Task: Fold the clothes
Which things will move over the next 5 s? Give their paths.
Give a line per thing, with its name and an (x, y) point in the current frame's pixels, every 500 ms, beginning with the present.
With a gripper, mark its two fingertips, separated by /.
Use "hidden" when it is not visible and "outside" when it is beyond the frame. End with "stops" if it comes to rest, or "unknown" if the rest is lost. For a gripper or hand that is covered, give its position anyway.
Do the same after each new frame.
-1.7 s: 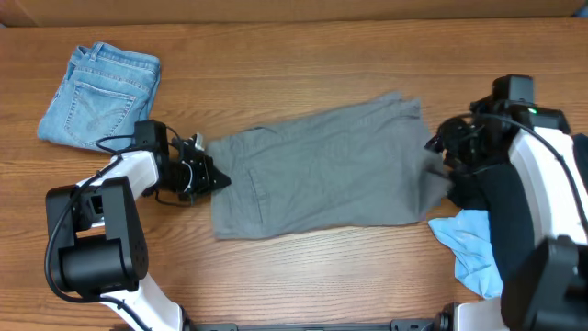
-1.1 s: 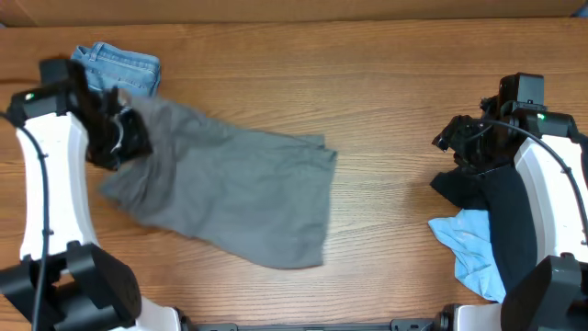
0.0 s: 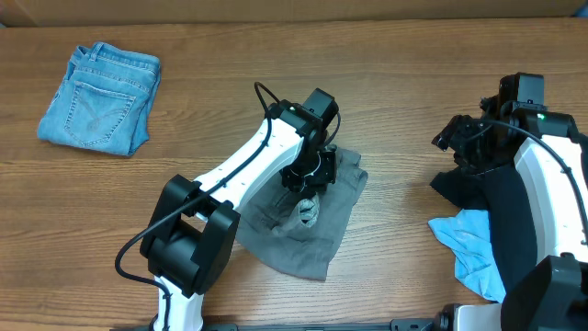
gray shorts: (291, 205) (291, 203) (290, 202) (290, 202) (290, 202) (290, 202) (290, 202) (290, 202) (295, 200) (314, 187) (320, 172)
robot's left gripper: (319, 192)/(324, 192) (288, 164)/(315, 166) (245, 175)/(251, 175) (240, 210)/(258, 206) (230, 172)/(260, 165) (220, 160)/(255, 155) (228, 169)/(259, 170) (227, 160)/(244, 160) (209, 177)/(233, 173) (248, 220)/(257, 217) (242, 157)/(254, 150)
robot's right gripper: (434, 142)/(455, 159) (430, 143)/(452, 159) (327, 157)/(341, 155) (354, 203)/(359, 204) (328, 208)/(341, 204) (324, 262)/(337, 256) (321, 226)/(337, 220) (322, 170)/(341, 169) (324, 178)/(335, 180) (340, 160)/(352, 168) (347, 147)/(366, 153)

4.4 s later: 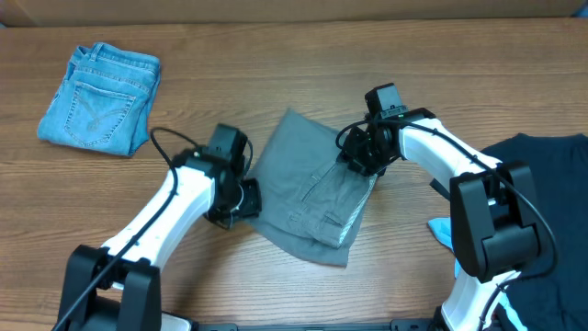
gray shorts: (312, 189) (319, 175) (321, 170) (326, 168) (319, 161) (254, 130) (103, 40) (105, 67) (100, 82) stops
robot's left gripper: (246, 216)/(256, 213) (247, 165)/(255, 161) (250, 178)/(276, 159) (276, 205)/(306, 183) (315, 187)/(316, 186) (236, 131)/(237, 130) (96, 27)/(97, 26) (113, 70)/(114, 66) (44, 155)/(49, 127) (107, 126)/(150, 115) (164, 168)/(224, 179)
robot's right gripper: (340, 160)/(350, 166) (345, 144)/(366, 153) (346, 171)/(360, 176) (344, 177)/(359, 182) (348, 183)/(358, 186) (369, 129)/(383, 136) (369, 134)/(384, 141) (371, 143)/(386, 149) (371, 144)/(386, 150) (387, 131)/(408, 137) (414, 138)/(463, 142)

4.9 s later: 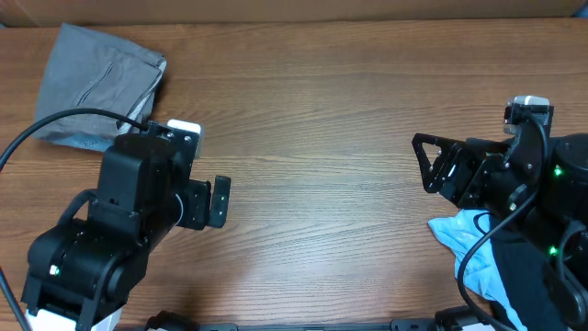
robot's left gripper: (165, 169)/(225, 181) (164, 165)/(224, 175) (173, 162)/(230, 171) (182, 160)/(236, 170) (187, 160)/(239, 170) (187, 160)/(239, 170) (186, 146)/(240, 156) (158, 157)/(214, 166) (166, 185)/(218, 193) (173, 192)/(221, 199) (173, 192)/(221, 199)
robot's right gripper: (415, 138)/(464, 141) (410, 141)/(459, 144) (398, 143)/(452, 120) (399, 196)/(449, 175) (389, 201)/(435, 179) (385, 205)/(430, 184) stops

